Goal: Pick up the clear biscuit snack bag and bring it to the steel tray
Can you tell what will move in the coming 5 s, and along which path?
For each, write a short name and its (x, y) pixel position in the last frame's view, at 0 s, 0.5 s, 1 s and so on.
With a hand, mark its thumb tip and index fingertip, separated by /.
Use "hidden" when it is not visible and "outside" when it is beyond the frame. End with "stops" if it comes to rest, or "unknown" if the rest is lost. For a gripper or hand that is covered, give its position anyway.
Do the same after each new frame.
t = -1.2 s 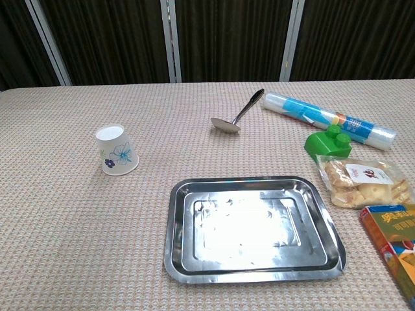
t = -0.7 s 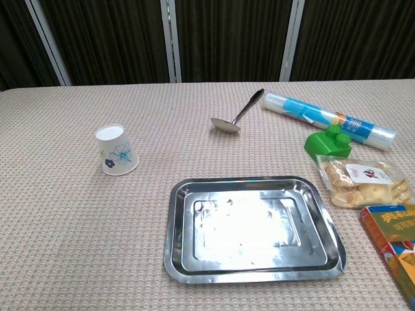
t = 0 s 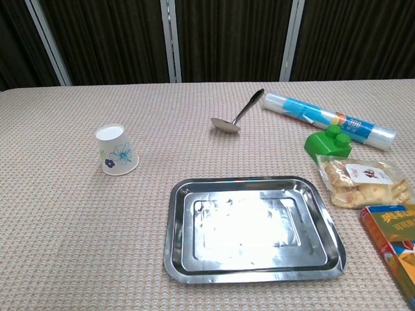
clear biscuit snack bag: (365, 183) (365, 183) (365, 183) (365, 183) (365, 183) (365, 183) (365, 183) (365, 183) (365, 183) (368, 184) (351, 168)
right robot hand: outside outside (397, 186)/(354, 130) (375, 197)/(337, 155) (375, 202)/(338, 161) (373, 200)/(336, 158) (380, 197)/(342, 154) (380, 197)/(343, 154) (372, 201)/(338, 163) (364, 198)/(340, 167) (340, 178)/(322, 144)

